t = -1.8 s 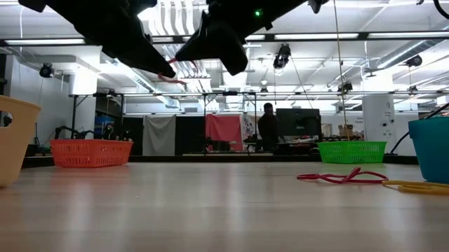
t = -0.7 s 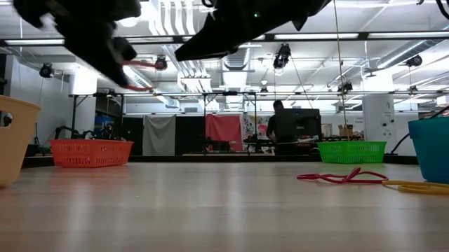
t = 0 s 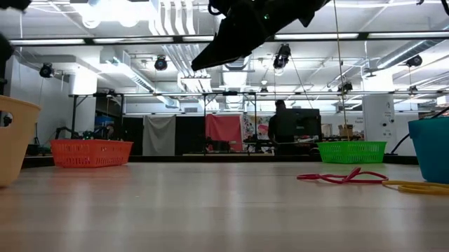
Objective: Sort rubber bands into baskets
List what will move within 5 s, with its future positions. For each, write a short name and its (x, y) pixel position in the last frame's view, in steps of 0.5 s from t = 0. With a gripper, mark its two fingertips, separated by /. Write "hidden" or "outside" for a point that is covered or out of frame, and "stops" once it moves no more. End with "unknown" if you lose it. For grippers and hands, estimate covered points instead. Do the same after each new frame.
robot's left gripper: outside outside outside outside (95, 52)/(79, 50) (155, 44)/(149, 45) (164, 27)/(159, 28) stops
robot's right gripper: (193, 65)/(193, 67) (195, 68)/(195, 70) (204, 70)/(203, 73) (238, 80)/(236, 85) (322, 89)/(318, 97) (413, 75)/(397, 91) (441, 139)/(423, 141) (418, 136)/(395, 139) (430, 141)/(384, 137) outside/(390, 157) outside/(397, 173)

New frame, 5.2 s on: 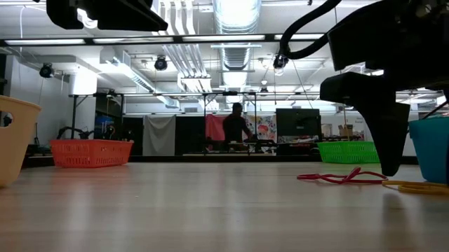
yellow rubber band: (420, 187) (420, 187) (415, 188) (394, 110) hidden hidden hidden hidden hidden hidden hidden
robot's left gripper: (165, 27)/(159, 28) (165, 27)/(159, 28) (165, 27)/(159, 28) (165, 27)/(159, 28) (165, 26)/(160, 27) (165, 26)/(160, 27) (166, 25)/(161, 25) (166, 25)/(161, 25) (200, 26)/(193, 26) (266, 77)/(263, 78) (304, 133)/(303, 137)
robot's right gripper: outside/(397, 176) outside/(396, 187) (410, 190)/(407, 189) (369, 119)/(369, 119) (426, 11)/(426, 11) outside outside outside (372, 40)/(370, 43) (313, 4)/(310, 13) (305, 7)/(302, 17)

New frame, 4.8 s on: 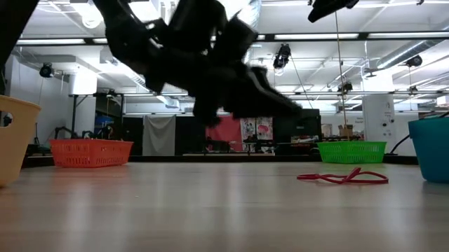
red rubber band: (343, 177) (343, 177) (343, 177) (346, 177) (349, 177) (296, 163) (235, 146) (195, 115) (151, 120) (118, 126) (112, 133)
robot's left gripper: (298, 106)/(296, 109) (301, 149)/(296, 155) (310, 165)/(307, 177) (316, 175)/(314, 184) (314, 181)/(314, 181) (291, 148)/(291, 148) (227, 107)/(227, 107) (205, 67)/(205, 67) (145, 74)/(145, 74) (121, 95)/(121, 95) (111, 110)/(111, 110)
robot's right gripper: (313, 11)/(310, 20) (309, 20)/(306, 30) (298, 17)/(299, 27) (298, 17)/(298, 27) (297, 22)/(299, 29) (302, 30)/(306, 35) (299, 36)/(305, 39) (295, 52)/(302, 53) (295, 53)/(302, 54) (295, 57)/(303, 58) (296, 60)/(303, 60)

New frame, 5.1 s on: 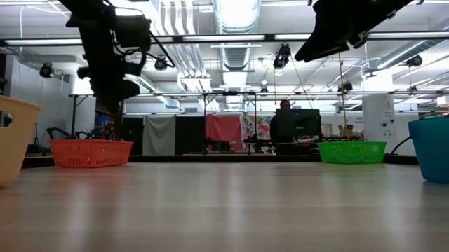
robot's left gripper: (113, 113)/(113, 113) (107, 132)/(107, 132) (101, 129)/(105, 133) (157, 63)/(157, 62) outside (115, 9)/(107, 2) (104, 25)/(92, 17) (109, 59)/(98, 54) (111, 60)/(100, 54) stops
robot's right gripper: (296, 60)/(303, 60) (296, 60)/(303, 60) (296, 60)/(303, 60) (280, 51)/(285, 53) (263, 5)/(259, 14) outside/(310, 7) outside/(359, 9) (371, 13)/(354, 24) (369, 24)/(352, 36) stops

